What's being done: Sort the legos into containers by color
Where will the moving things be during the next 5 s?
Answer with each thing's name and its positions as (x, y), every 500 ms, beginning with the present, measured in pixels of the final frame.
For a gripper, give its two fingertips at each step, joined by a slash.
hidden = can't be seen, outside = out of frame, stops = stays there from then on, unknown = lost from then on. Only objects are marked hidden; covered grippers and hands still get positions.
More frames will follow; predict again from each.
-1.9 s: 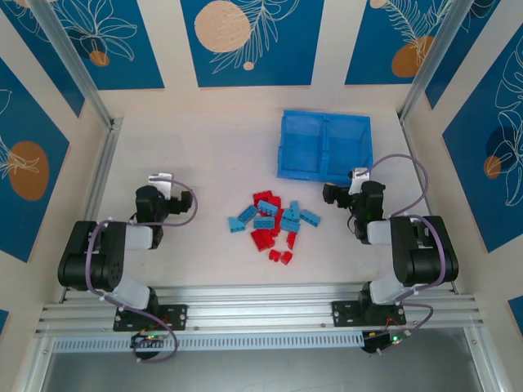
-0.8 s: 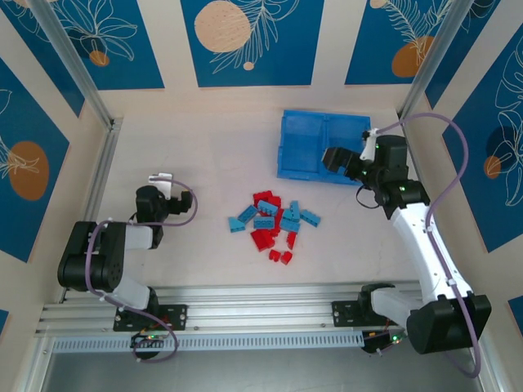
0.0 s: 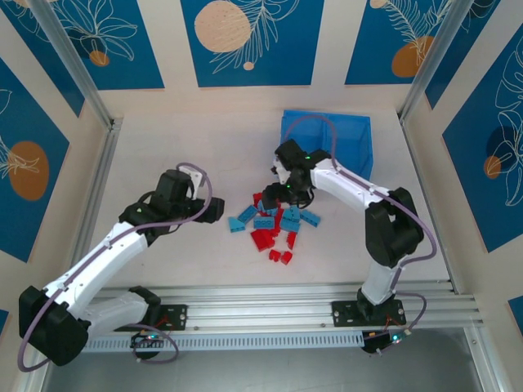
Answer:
long blue lego brick: (267, 208) (267, 208) (277, 200) (318, 165) (354, 161) (346, 161) (341, 161) stops
small red lego brick: (275, 202) (275, 202) (285, 200) (321, 192) (321, 192) (321, 192) (321, 192) hidden hidden hidden hidden
robot's left gripper: (190, 198)/(219, 204) (194, 202)/(221, 212) (201, 202)/(226, 214) (205, 197)/(230, 209) (206, 196)/(231, 207) (228, 191)/(254, 200) (299, 192)/(322, 203) (308, 194)/(333, 201) (310, 195)/(330, 199) (309, 196)/(323, 199) (307, 200)/(316, 205)
robot's right gripper: (269, 206)/(291, 203) (261, 210)/(274, 204) (265, 204)/(270, 201) (309, 155)/(314, 155) (351, 154)/(355, 156) (348, 140)/(357, 144) (351, 170)/(370, 184) (358, 187)/(383, 209) (359, 192)/(385, 212) stops

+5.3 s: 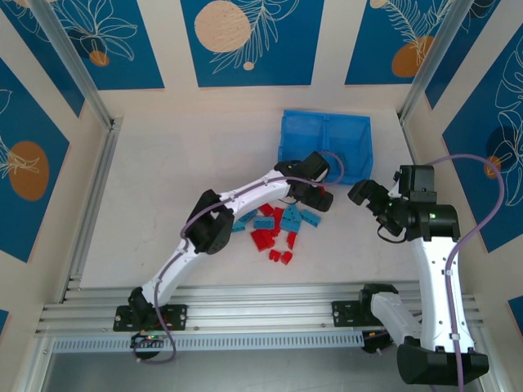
small red lego brick: (320, 192) hidden hidden hidden hidden hidden (306, 168) stops
robot's left gripper: (301, 195)/(325, 205) (309, 195)/(330, 196) (310, 195)/(321, 195) (305, 201)/(312, 202) (309, 164)/(317, 166) (297, 153)/(310, 153) (293, 135)/(312, 138) (251, 170)/(270, 196) (238, 185)/(254, 216) (240, 185)/(256, 214) (229, 181)/(255, 199)
robot's right gripper: (355, 194)/(381, 215) (355, 196)/(380, 217) (356, 199)/(382, 219) (352, 194)/(377, 214) (346, 183)/(370, 202) (351, 182)/(375, 202) (336, 191)/(362, 202) (305, 232)/(321, 214) (308, 221)/(313, 213) (313, 195)/(317, 190) (346, 143)/(352, 143)

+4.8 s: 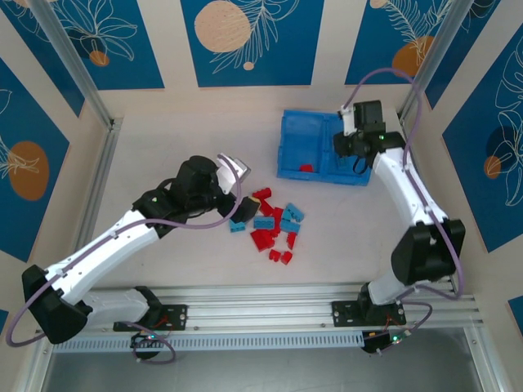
long red lego brick: (261, 194) (261, 194) (261, 194) (261, 194) (261, 194) (261, 194) (261, 162) hidden (302, 157) (297, 147) (294, 139)
robot's left gripper: (233, 180)/(257, 201) (222, 182)/(249, 198) (228, 182)/(253, 196) (247, 185)/(267, 196) (255, 189)/(270, 196) (257, 192)/(262, 195) (264, 152)/(270, 153) (298, 133)/(304, 133) (299, 147)/(306, 148) (297, 140)/(308, 141) (254, 107)/(273, 120)
robot's right gripper: (339, 143)/(345, 142) (339, 160)/(346, 161) (342, 145)/(352, 149) (316, 177)/(332, 185) (309, 195)/(327, 203) (311, 196)/(329, 204) (310, 189)/(326, 197) (319, 191)/(336, 201) (325, 194)/(343, 204) (326, 194)/(344, 204) (289, 209)/(308, 206)

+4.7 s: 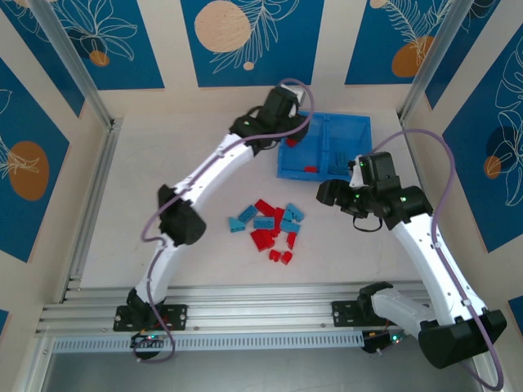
long blue lego brick: (264, 222) (264, 222) (264, 222) hidden (273, 201) (321, 170) (346, 152) (342, 154) stops
long red lego brick: (264, 207) (264, 207) (264, 207) hidden hidden hidden (264, 207) (264, 207) (264, 207) (263, 206) (253, 198)
robot's left gripper: (293, 121)/(305, 124) (231, 135)/(251, 163) (217, 205)/(226, 243) (220, 211)/(228, 247) (230, 203)/(237, 239) (233, 190)/(245, 223) (222, 177)/(248, 197) (230, 185)/(257, 197) (247, 196)/(272, 207) (242, 201)/(263, 208) (225, 190)/(246, 191)
robot's right gripper: (320, 195)/(339, 202) (271, 223)/(288, 211) (258, 228)/(268, 208) (263, 228)/(267, 218) (270, 201)/(273, 195) (341, 154)/(348, 153) (343, 143)/(353, 146) (335, 144)/(352, 151) (322, 191)/(344, 195) stops

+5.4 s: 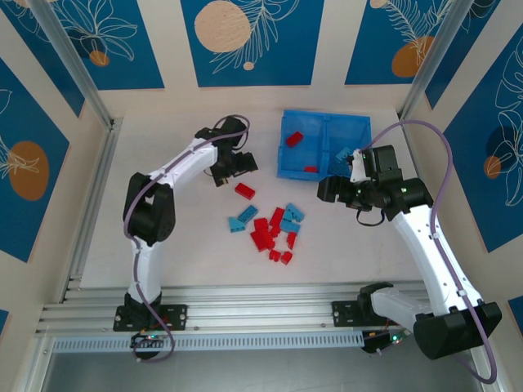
long red lego brick: (244, 191) (244, 192) (247, 179) (277, 154) (298, 148) (291, 154) stops
robot's left gripper: (228, 182)/(251, 172) (237, 196)/(251, 186) (239, 194)/(246, 191) (281, 128)/(289, 125) (295, 144)/(305, 144) (293, 117)/(312, 117) (269, 125)/(289, 150) (251, 154)/(268, 185) (252, 156)/(269, 185) (252, 157)/(270, 185) (251, 161)/(268, 190)
robot's right gripper: (321, 191)/(344, 196) (318, 195)/(340, 197) (302, 197)/(324, 194) (308, 185)/(332, 185) (317, 186)/(341, 188) (317, 193)/(341, 193) (297, 216)/(314, 209) (293, 217)/(303, 212) (293, 215)/(299, 211) (296, 222)/(301, 218) (307, 197)/(311, 196)

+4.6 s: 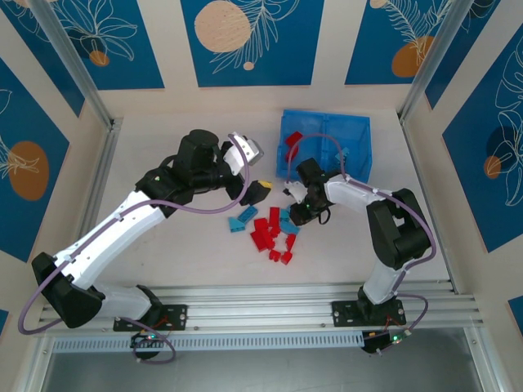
long blue lego brick: (294, 212) hidden hidden (344, 166) hidden (349, 170) (349, 170) hidden hidden hidden (346, 171)
small red lego brick: (261, 224) (261, 224) (261, 224) (261, 224) (261, 224) (261, 224) (261, 225) (261, 225) (260, 223) hidden (295, 157)
robot's left gripper: (252, 157)/(270, 185) (252, 163)/(269, 192) (265, 170)/(280, 200) (262, 172)/(280, 199) (261, 188)/(284, 203) (251, 219)/(271, 223) (253, 223)/(269, 224) (253, 223)/(268, 224) (255, 222)/(265, 223) (280, 173)/(290, 173) (292, 149)/(305, 149)
robot's right gripper: (296, 221)/(301, 218) (317, 187)/(321, 186) (343, 157)/(348, 159) (342, 155)/(352, 158) (331, 181)/(346, 190) (325, 198)/(342, 209) (324, 201)/(341, 211) (312, 200)/(328, 208) (309, 199)/(325, 205) (311, 194)/(327, 200) (317, 194)/(334, 201)

